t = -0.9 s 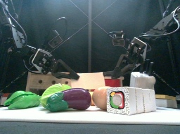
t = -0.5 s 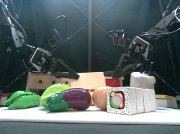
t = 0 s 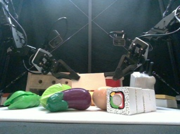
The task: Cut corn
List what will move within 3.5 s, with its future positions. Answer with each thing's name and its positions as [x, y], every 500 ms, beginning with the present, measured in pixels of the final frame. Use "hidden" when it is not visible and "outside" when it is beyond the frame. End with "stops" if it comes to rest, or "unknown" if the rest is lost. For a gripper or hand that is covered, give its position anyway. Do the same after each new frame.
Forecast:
wooden toy cleaver with black handle: [93, 81] [93, 82] [93, 85] [93, 88] [93, 92] [92, 94] stops
robot's left gripper: [67, 72] [67, 73] [67, 76] [67, 81] [67, 85] [66, 89] stops
robot's right gripper: [120, 73] [120, 75] [121, 78] [122, 81] [122, 84] [122, 86] stops

